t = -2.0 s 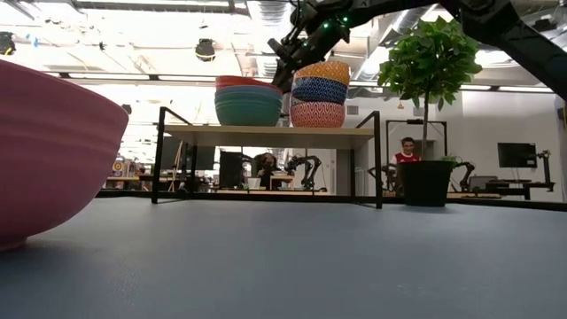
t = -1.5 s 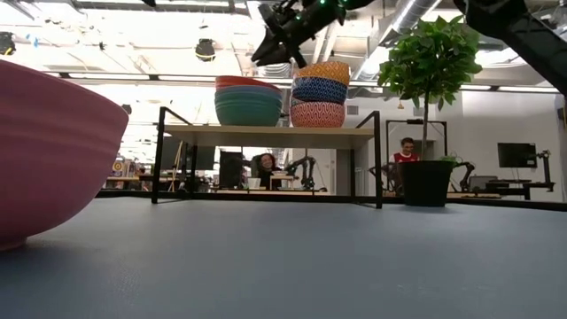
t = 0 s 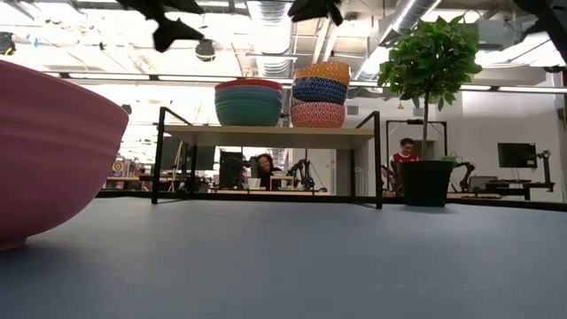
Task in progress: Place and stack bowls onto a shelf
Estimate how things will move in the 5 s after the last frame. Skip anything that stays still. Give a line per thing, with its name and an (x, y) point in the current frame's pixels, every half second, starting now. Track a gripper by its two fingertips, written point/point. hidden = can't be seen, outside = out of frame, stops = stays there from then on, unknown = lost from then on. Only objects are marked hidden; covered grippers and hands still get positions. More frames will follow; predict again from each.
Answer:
pink bowl: (43, 149) (43, 149) (43, 149) (43, 149) (40, 151) (63, 134) (182, 40) (218, 8) (243, 1) (252, 0) (262, 0)
robot's left gripper: (203, 39)/(205, 18) (113, 37)/(110, 2) (38, 62)/(19, 24) (54, 111)/(37, 84) (2, 169)/outside (17, 133)/(17, 133) (160, 25)/(160, 25) outside outside outside outside
robot's right gripper: (289, 13)/(292, 18) (289, 11)/(292, 17) (297, 22)/(301, 27) (298, 22)/(301, 28) (306, 29)/(309, 34) (306, 29)/(309, 34) (294, 7)/(297, 14) outside outside outside outside

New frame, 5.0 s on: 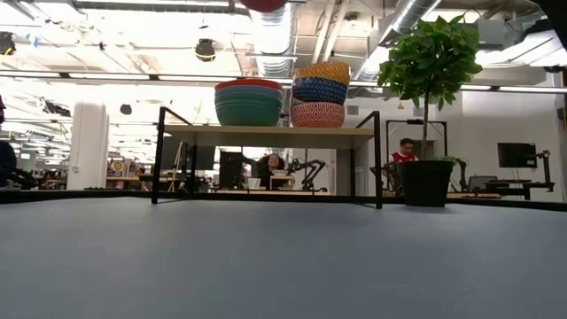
pink bowl: (262, 0) (262, 11) (252, 45) (246, 75) (247, 83) stops
robot's left gripper: outside outside outside outside outside outside outside outside (139, 49)/(144, 34) (146, 57)/(141, 39) (148, 70)/(137, 51)
robot's right gripper: outside (286, 2)/(287, 2) (268, 59)/(269, 59) (269, 82)/(269, 82) (265, 77)/(272, 84) (285, 3)/(290, 12) outside outside outside/(405, 9) (431, 24)/(427, 37) (436, 51)/(433, 64)

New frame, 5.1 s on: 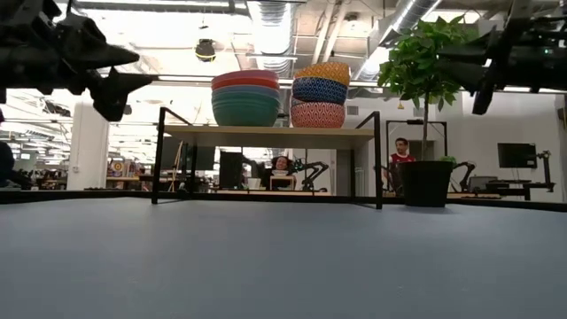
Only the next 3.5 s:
robot's left gripper: (148, 78)/(136, 59) (134, 72)/(115, 53) (136, 82)/(119, 64) (139, 86)/(124, 69) stops
robot's right gripper: (435, 54)/(432, 67) (432, 90)/(431, 102) (435, 93)/(432, 104) stops

